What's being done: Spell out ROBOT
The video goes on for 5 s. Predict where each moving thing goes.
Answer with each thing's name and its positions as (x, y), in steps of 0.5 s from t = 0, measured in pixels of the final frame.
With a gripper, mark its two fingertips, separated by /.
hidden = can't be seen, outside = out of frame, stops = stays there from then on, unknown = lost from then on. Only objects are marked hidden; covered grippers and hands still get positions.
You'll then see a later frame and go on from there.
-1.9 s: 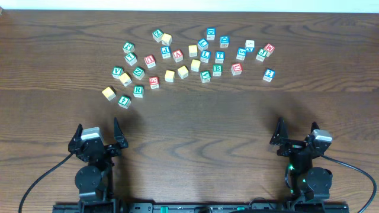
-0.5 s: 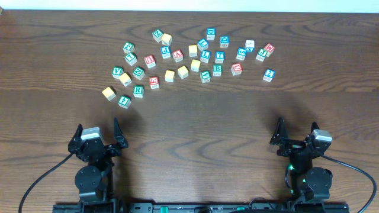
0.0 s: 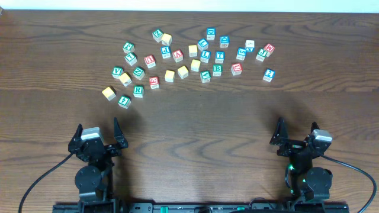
robot's left gripper: (83, 125)/(115, 119) (83, 125)/(115, 119) (83, 125)/(115, 119) (89, 126)/(120, 121) (82, 111)/(116, 107) (84, 92)/(117, 90) (84, 85)/(118, 83) (80, 76)/(115, 73) (82, 70)/(115, 66) (82, 68)/(116, 64) (82, 67)/(115, 62)
robot's right gripper: (281, 118)/(312, 122) (281, 118)/(312, 122) (281, 118)/(312, 122) (281, 118)/(312, 122) (281, 118)/(312, 122) (280, 117)/(311, 120) (287, 109)/(320, 112) (282, 83)/(316, 86) (275, 65)/(309, 68) (267, 61)/(299, 63) (266, 61)/(298, 63)

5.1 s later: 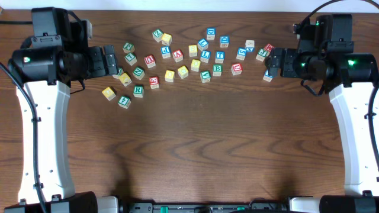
robot's left gripper: (82, 66)/(116, 61) (92, 69)/(120, 62) (107, 76)/(130, 71) (110, 80)/(131, 75) (123, 82)/(143, 81) (129, 92)/(144, 92) (133, 91)/(143, 91) stops

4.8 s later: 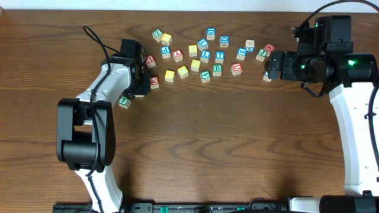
green R block: (139, 92) hidden hidden hidden (176, 99) (178, 99) stops
robot's left gripper: (135, 89)/(142, 89) (135, 91)/(142, 91) (160, 89)/(168, 89) (170, 96)/(177, 96) (173, 97)/(180, 97) stops

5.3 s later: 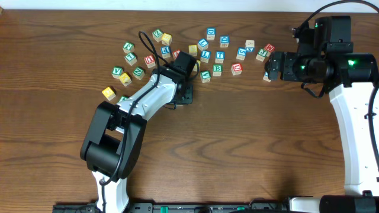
robot's left gripper: (175, 98)/(183, 98) (173, 98)/(185, 99) (172, 93)/(186, 95) (159, 77)/(175, 77) (125, 74)/(141, 71) (121, 69)/(138, 65) (118, 60)/(135, 56) (115, 59)/(133, 55) (110, 59)/(128, 55) (80, 63)/(98, 57) (80, 65)/(97, 59)
robot's right gripper: (266, 66)/(298, 68) (266, 66)/(298, 68) (266, 66)/(298, 68) (266, 66)/(298, 68) (266, 65)/(298, 68) (266, 65)/(298, 68) (265, 58)/(296, 61) (245, 56)/(272, 59) (224, 49)/(246, 52) (194, 42)/(213, 44) (188, 54)/(203, 56)

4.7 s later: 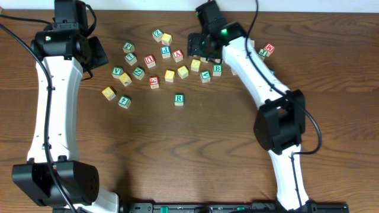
yellow O block: (195, 66) (195, 66) hidden hidden hidden hidden hidden (194, 91) hidden hidden (189, 102)
robot's right gripper: (188, 50)/(206, 52) (190, 55)/(202, 57) (190, 61)/(201, 62) (191, 62)/(200, 63) (194, 64)/(199, 65) (197, 57)/(203, 57) (201, 72)/(206, 72) (190, 96)/(195, 96) (188, 96)/(193, 96) (187, 98)/(194, 98) (185, 100)/(194, 100)

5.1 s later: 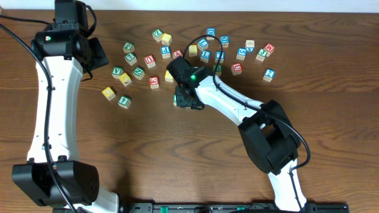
robot's right gripper: (185, 100)/(194, 100) (182, 93)/(193, 92) (192, 83)/(204, 83) (213, 62)/(227, 63) (232, 54)/(246, 57) (235, 56)/(252, 59) (224, 60)/(240, 62) (217, 46)/(233, 48) (198, 43)/(213, 43) (199, 43)/(213, 44) (201, 49)/(215, 49)

